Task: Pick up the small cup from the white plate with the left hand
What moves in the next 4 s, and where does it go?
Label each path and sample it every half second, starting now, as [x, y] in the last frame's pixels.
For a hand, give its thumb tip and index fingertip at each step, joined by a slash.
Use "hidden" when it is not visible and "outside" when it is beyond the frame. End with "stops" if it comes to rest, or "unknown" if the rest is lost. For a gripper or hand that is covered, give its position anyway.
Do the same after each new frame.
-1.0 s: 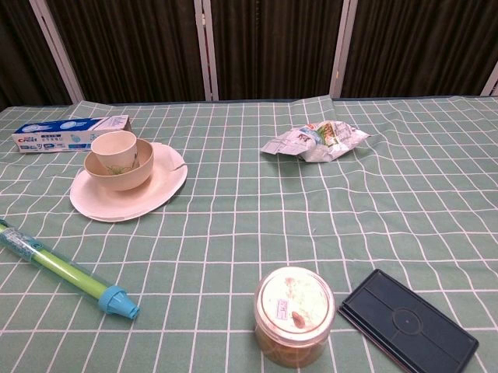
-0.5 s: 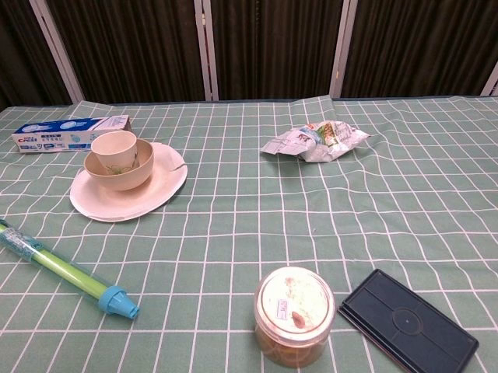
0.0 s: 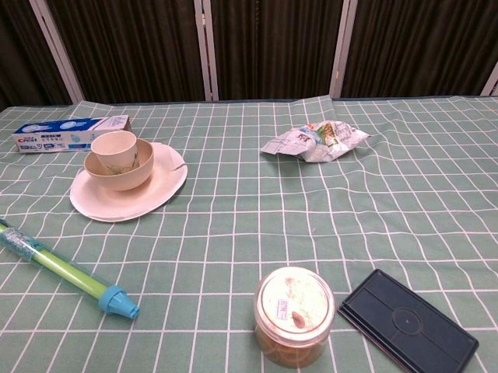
white paper cup: [117, 155] [117, 155] [117, 155] [109, 150] [88, 135] [84, 154] [134, 192] [159, 211] [161, 214]
left robot hand: outside [32, 157]/[43, 124] [83, 162]/[91, 139] [91, 160]/[96, 144] [70, 148]/[73, 139] [61, 168]/[63, 163] [110, 205]/[112, 201] [139, 221]/[155, 199] [81, 196]/[111, 118]

